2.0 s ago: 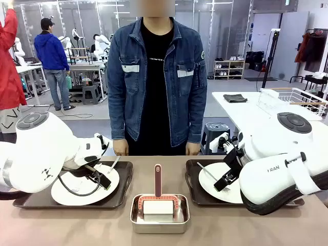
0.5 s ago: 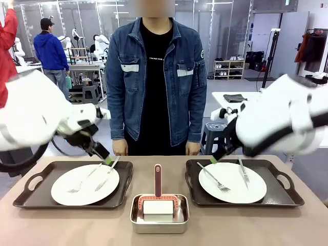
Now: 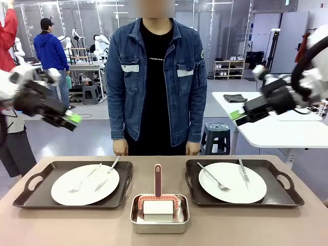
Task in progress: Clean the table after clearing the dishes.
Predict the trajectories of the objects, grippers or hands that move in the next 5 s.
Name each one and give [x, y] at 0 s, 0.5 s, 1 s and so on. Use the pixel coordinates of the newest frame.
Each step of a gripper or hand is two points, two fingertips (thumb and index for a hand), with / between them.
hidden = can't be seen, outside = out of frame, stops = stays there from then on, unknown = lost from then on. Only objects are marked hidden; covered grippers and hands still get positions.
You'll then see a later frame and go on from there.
dark brown tray: [76, 185] [76, 185] [76, 185] [76, 185] [77, 183] [122, 157] [202, 122] [227, 111] [241, 112] [248, 111] [248, 111]
white plate: [85, 184] [85, 184] [85, 184] [85, 184] [87, 183] [127, 154] [202, 119] [225, 108] [237, 109] [246, 109] [246, 109]
silver fork: [85, 179] [85, 179] [85, 179] [85, 179] [86, 178] [124, 151] [199, 119] [222, 109] [235, 108] [242, 108] [242, 108]
silver table knife: [108, 174] [108, 174] [108, 174] [108, 174] [108, 173] [140, 148] [202, 115] [222, 106] [235, 106] [244, 106] [244, 106]
hand on the left: [127, 155]/[123, 158] [129, 154]/[126, 158] [120, 151]/[118, 156] [57, 151]/[50, 156] [47, 170]/[39, 172] [78, 152]/[71, 155] [176, 127]/[171, 132] [222, 118]/[217, 122] [244, 118]/[240, 122] [248, 117]/[244, 121] [238, 116]/[235, 119]
hand on the right: [187, 154]/[191, 158] [188, 154]/[192, 158] [187, 154]/[191, 158] [142, 155]/[147, 163] [130, 166]/[134, 170] [151, 142]/[158, 144] [196, 109]/[201, 109] [203, 101]/[208, 101] outside outside outside
robot's left gripper: [83, 124]/[78, 129] [2, 121]/[7, 139] outside outside outside outside outside outside [69, 121]/[64, 129] [97, 162]/[98, 155] [100, 166]/[103, 156]
robot's right gripper: [234, 124]/[229, 119] [301, 141]/[302, 124] outside outside stops

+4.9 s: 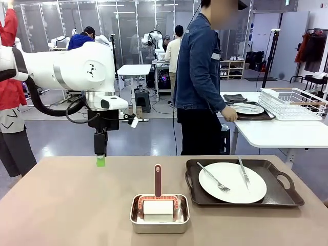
silver fork: [242, 108] [242, 108] [242, 108] [243, 103] [244, 90] [246, 78] [241, 77] [239, 77] [240, 77] hidden hidden
pink lint roller: [158, 194] [158, 194] [158, 194] [158, 194] [158, 194] [158, 194] [158, 194] [158, 195] [143, 178] [110, 175] [94, 179]
dark grey cloth: [235, 98] [235, 98] [234, 98] [235, 95] [239, 87] [244, 80] [242, 81] [240, 78] [238, 80] [235, 82] hidden
hand on the left: [236, 118]/[233, 121] [244, 108]/[241, 110] [246, 106]/[243, 109] [245, 103]/[242, 107] [246, 92]/[244, 96] [248, 80]/[245, 85] [242, 79]/[240, 85] [240, 78]/[238, 84] [242, 78]/[241, 83] [241, 79]/[239, 83] [258, 78]/[258, 81]
hand on the right: outside outside outside outside outside [239, 67]/[241, 71] [243, 73]/[242, 77] [240, 70]/[242, 74] outside outside outside
robot's left gripper: [102, 166]/[105, 156] [99, 165]/[102, 156] [121, 164]/[125, 154] [144, 165]/[146, 156] [155, 169]/[157, 161] [157, 181]/[159, 173] [158, 186]/[158, 184] [158, 186]/[158, 184] [157, 175]/[157, 173] [96, 159]/[93, 159] [88, 168]/[84, 169]

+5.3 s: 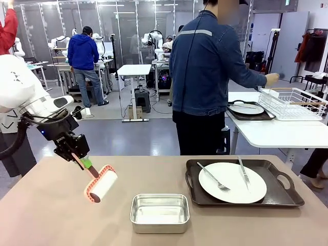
silver fork: [277, 77] [275, 84] [273, 91] [272, 95] stops
silver table knife: [244, 106] [244, 106] [243, 106] [243, 103] [242, 96] [241, 89] [246, 83] [258, 80] [267, 82] [272, 91] [272, 93]
pink lint roller: [95, 178] [101, 181] [108, 183] [102, 185] [79, 185] [57, 185] [39, 185] [27, 185] [20, 186] [19, 186] [37, 168]
hand on the left: [277, 76]/[279, 79] [264, 87]/[263, 90] [250, 98]/[248, 101] [241, 102]/[238, 105] [240, 95]/[238, 99] [239, 87]/[237, 92] [244, 83]/[243, 87] [256, 81]/[256, 86] [267, 83]/[267, 88] [275, 91]/[273, 95] [266, 99]/[263, 103]
robot's left gripper: [89, 167]/[85, 168] [101, 166]/[98, 168] [106, 175]/[103, 178] [102, 177]/[99, 180] [73, 178]/[71, 181] [46, 177]/[43, 180] [31, 176]/[27, 179] [21, 177]/[16, 179] [13, 169]/[8, 171] [13, 177]/[7, 178] [13, 176]/[8, 177]

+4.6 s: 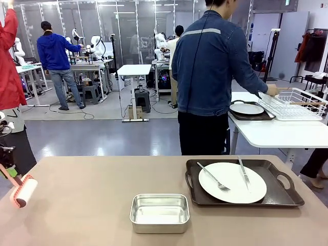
white plate: [246, 109] [246, 108] [246, 108] [245, 101] [244, 94] [246, 90] [248, 90] [251, 89] [279, 76] [302, 71] [305, 82]
pink lint roller: [19, 187] [41, 164] [63, 141] [97, 151] [130, 161] [146, 169] [151, 176] [156, 184] [159, 190] [159, 194] [159, 194]
dark grey cloth: hidden hidden hidden hidden [245, 85] [243, 86] [241, 90] [238, 93] [236, 94] [235, 94] hidden
hand on the left: [276, 92]/[275, 96] [263, 100]/[261, 105] [251, 108]/[247, 114] [248, 100]/[244, 105] [245, 92]/[241, 97] [245, 88]/[242, 94] [248, 88]/[245, 93] [252, 87]/[247, 93] [279, 77]/[277, 83] [298, 72]/[299, 78] [298, 81]/[298, 86]
robot's left gripper: [13, 176]/[7, 178] [13, 176]/[8, 177] [60, 132]/[56, 131] [130, 134]/[129, 131] [144, 156]/[145, 152] [145, 157]/[145, 153] [147, 172]/[148, 168] [156, 177]/[157, 173] [160, 184]/[161, 181] [160, 188]/[160, 182] [160, 187]/[160, 175]

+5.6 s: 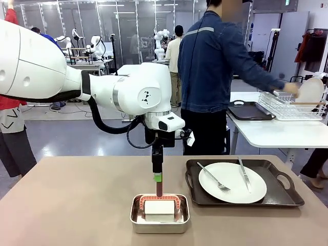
dark grey cloth: hidden [237, 91] [235, 96] [234, 98] [234, 98] [234, 98] [234, 98] [234, 98] [234, 98] hidden hidden
hand on the left: [298, 90]/[298, 96] [224, 121]/[228, 124] [210, 128]/[215, 130] [212, 126]/[217, 127] [215, 125]/[220, 126] [199, 125]/[199, 127] [171, 128]/[168, 131] [126, 132]/[124, 136] [125, 136]/[123, 140] [149, 144]/[147, 149] [176, 157]/[172, 161]
hand on the right: outside [234, 94]/[236, 90] [227, 97]/[232, 95] outside outside outside [207, 126]/[210, 129] [183, 132]/[186, 135] [179, 140]/[181, 144] [232, 149]/[237, 154] [263, 157]/[270, 160]
robot's left gripper: [158, 180]/[159, 166] [159, 179]/[160, 165] [159, 178]/[159, 165] [110, 109]/[109, 115] outside/[7, 138] outside outside stops

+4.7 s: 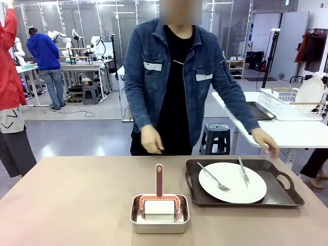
dark brown tray: [242, 183] [238, 180] [207, 159] [207, 132] [230, 116] [250, 109] stops
white plate: [233, 182] [229, 180] [202, 158] [206, 131] [229, 115] [248, 106] hidden [250, 109] stops
silver fork: [214, 178] [211, 176] [188, 158] [196, 133] [221, 116] [241, 107] hidden hidden [244, 109] [249, 98] hidden
silver table knife: [244, 173] [242, 172] [212, 153] [206, 128] [225, 113] [245, 105] hidden hidden [247, 109] stops
hand on the left: [163, 149]/[160, 154] [184, 162]/[180, 167] [163, 150]/[160, 156] [172, 130]/[170, 134] [207, 117]/[203, 122] [238, 111]/[234, 116] outside outside [253, 110]/[249, 113] [255, 96]/[251, 101] outside
hand on the right: [266, 152]/[274, 158] [260, 160]/[268, 161] [220, 139]/[227, 140] [208, 118]/[213, 117] [216, 104]/[220, 103] [224, 97]/[228, 96] outside outside outside outside outside
robot's right gripper: outside outside outside outside [323, 121]/[316, 110] [227, 119]/[219, 129] [198, 155]/[195, 174] [200, 151]/[197, 169] [183, 150]/[181, 167] [157, 158]/[157, 171] [155, 169]/[156, 180]

